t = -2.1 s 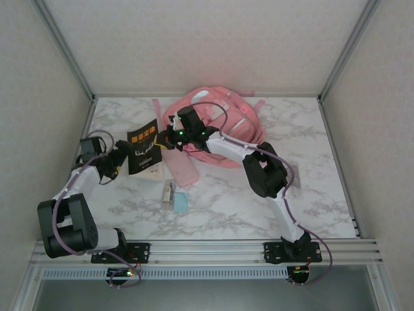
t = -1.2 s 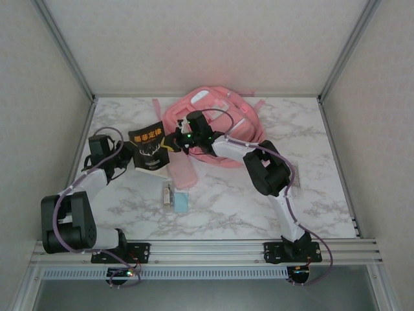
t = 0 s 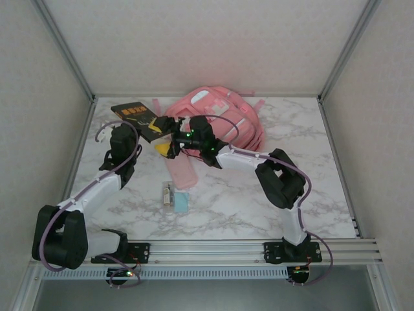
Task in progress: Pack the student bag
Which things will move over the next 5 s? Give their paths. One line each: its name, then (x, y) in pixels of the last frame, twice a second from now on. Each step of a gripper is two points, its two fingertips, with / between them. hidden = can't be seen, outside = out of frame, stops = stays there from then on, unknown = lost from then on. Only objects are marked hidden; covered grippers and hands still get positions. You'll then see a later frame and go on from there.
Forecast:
black book: (139, 121) (144, 122) (184, 109) (241, 103) (297, 124) (296, 130) hidden hidden hidden hidden hidden
robot's left gripper: (124, 121)/(124, 118) (126, 124)/(126, 121) (136, 128)/(144, 111) (190, 119)/(211, 120) (218, 128)/(235, 138) (227, 138)/(227, 138) (219, 115)/(220, 115) (222, 106)/(223, 106) (223, 105)/(224, 105) (224, 104)/(225, 104) (224, 110)/(233, 108)
robot's right gripper: (152, 118)/(153, 140) (157, 127)/(157, 128) (186, 116)/(187, 119) (248, 109)/(249, 112) (299, 132)/(301, 134) (298, 137)/(300, 139) (283, 137)/(284, 139) (245, 135)/(246, 137) (222, 116)/(222, 118) (227, 117)/(233, 129) (249, 130)/(262, 142)

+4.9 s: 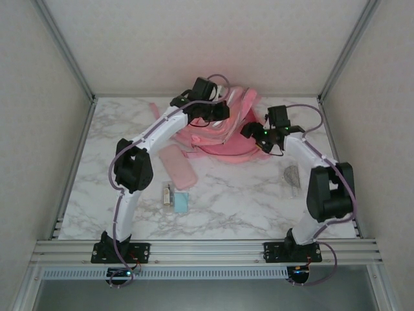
robot's left gripper: (228, 108)/(228, 108) (193, 126)/(210, 119) (169, 142)/(181, 131) (179, 132)/(183, 129) (186, 124)/(186, 123) (188, 136)/(190, 134) (192, 146)/(196, 142) (190, 149)/(195, 143) (195, 145)/(195, 145) (196, 137)/(196, 137) (201, 140)/(201, 140)
robot's right gripper: (246, 127)/(257, 139) (252, 136)/(267, 147) (234, 140)/(249, 150) (232, 142)/(247, 151) (208, 153)/(219, 157) (209, 153)/(220, 157) (210, 152)/(221, 157) (210, 152)/(222, 157) (208, 152)/(220, 157) (204, 155)/(215, 158) (204, 151)/(215, 155)

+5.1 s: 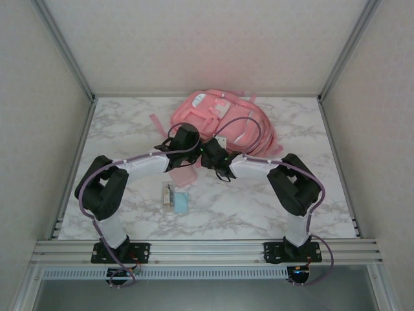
pink backpack: (223, 124) (222, 124) (221, 125) (221, 125) (219, 125) (218, 125) (216, 124) (215, 125) (214, 125) (210, 126) (209, 126)
robot's left gripper: (202, 140)/(202, 140) (200, 139)/(200, 138) (193, 141)/(193, 141) (200, 137)/(200, 136) (195, 140)/(196, 140) (185, 130)/(186, 130) (175, 141)/(188, 129) (208, 153)/(216, 144) (214, 153)/(214, 153) (191, 148)/(191, 148) (177, 139)/(177, 139)
robot's right gripper: (207, 150)/(216, 153) (209, 149)/(209, 149) (218, 165)/(219, 165) (230, 161)/(231, 161) (226, 167)/(227, 167) (246, 167)/(246, 167) (235, 167)/(236, 167) (232, 169)/(233, 169) (241, 166)/(242, 166) (250, 152)/(250, 152) (245, 146)/(245, 146)

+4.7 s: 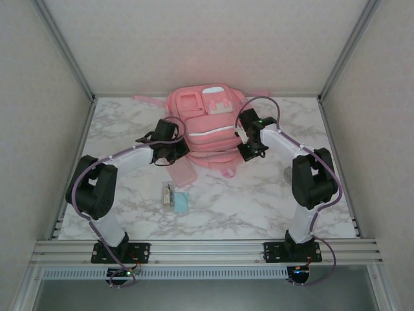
robot's left gripper: (184, 145)/(184, 145) (170, 141)/(180, 132) (198, 162)/(209, 144) (210, 154)/(213, 146) (212, 151)/(212, 151) (207, 154)/(207, 154) (205, 154)/(205, 154) (192, 150)/(192, 150) (182, 147)/(182, 147) (182, 147)/(182, 146) (164, 147)/(176, 133)
robot's right gripper: (250, 149)/(250, 149) (243, 145)/(243, 145) (240, 145)/(240, 145) (239, 147)/(239, 146) (245, 144)/(246, 144) (242, 149)/(242, 149) (243, 154)/(243, 154) (233, 155)/(233, 155) (227, 155)/(227, 154) stops

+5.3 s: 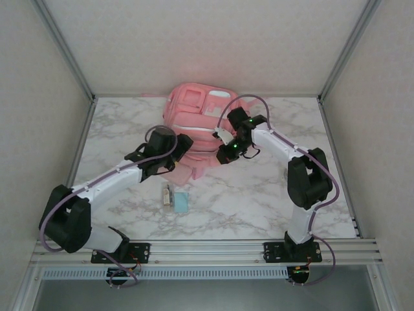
pink backpack: (204, 126) (205, 127) (204, 127) (203, 128) (202, 128) (207, 131) (210, 133) stops
robot's left gripper: (176, 153)/(187, 137) (198, 155)/(200, 152) (195, 155)/(195, 155) (189, 155)/(189, 155) (191, 150)/(191, 150) (205, 153)/(205, 153) (204, 147)/(222, 141) (189, 143)/(205, 135) (191, 144)/(206, 136) (191, 140)/(207, 134) (192, 148)/(209, 140)
robot's right gripper: (218, 157)/(219, 157) (222, 163)/(223, 162) (239, 158)/(239, 158) (253, 140)/(254, 140) (251, 133)/(253, 133) (254, 122)/(264, 123) (244, 111)/(250, 112) (238, 115)/(240, 116) (239, 134)/(239, 134) (245, 127)/(247, 127) (241, 123)/(249, 122)

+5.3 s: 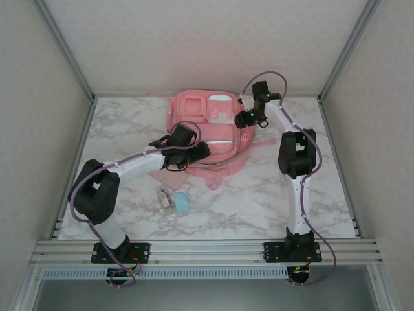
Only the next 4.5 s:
pink backpack: (210, 133) (209, 133) (206, 135) (206, 135) (215, 135) (223, 137) (226, 138) (226, 138) (225, 139) (225, 143)
robot's left gripper: (188, 155)/(204, 146) (186, 156)/(202, 147) (185, 153)/(201, 144) (185, 153)/(201, 144) (189, 150)/(204, 141) (189, 146)/(204, 136) (190, 142)/(206, 133) (191, 143)/(207, 136) (188, 142)/(204, 134) (188, 140)/(205, 132)
robot's right gripper: (239, 119)/(248, 118) (236, 126)/(244, 127) (235, 134)/(239, 135) (236, 134)/(238, 134) (244, 134)/(245, 134) (241, 154)/(245, 156) (249, 155)/(255, 158) (244, 148)/(252, 150) (238, 149)/(244, 151) (240, 154)/(248, 156)

